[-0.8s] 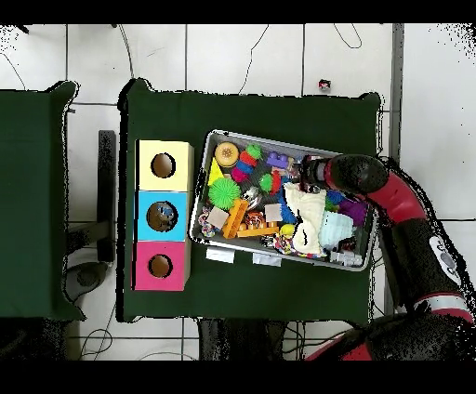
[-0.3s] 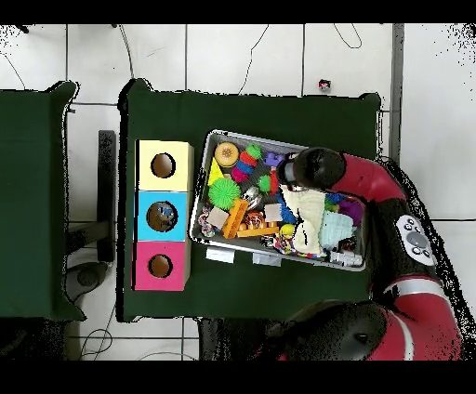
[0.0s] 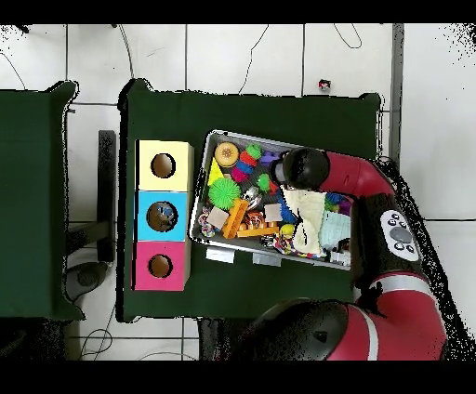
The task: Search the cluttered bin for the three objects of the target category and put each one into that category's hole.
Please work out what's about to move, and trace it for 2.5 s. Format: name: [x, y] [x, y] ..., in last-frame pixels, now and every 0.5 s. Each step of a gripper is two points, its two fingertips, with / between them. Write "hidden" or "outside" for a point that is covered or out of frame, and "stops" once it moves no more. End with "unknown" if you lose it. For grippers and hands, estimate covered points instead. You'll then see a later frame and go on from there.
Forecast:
cream cloth: [304, 219] [308, 220] [313, 220] [319, 215] [324, 208] [326, 205]
gripper: [291, 172]/[291, 172] [314, 179]/[314, 179] [341, 183]/[341, 183] [356, 180]/[356, 180] [367, 170]/[367, 170] [383, 177]/[383, 177]

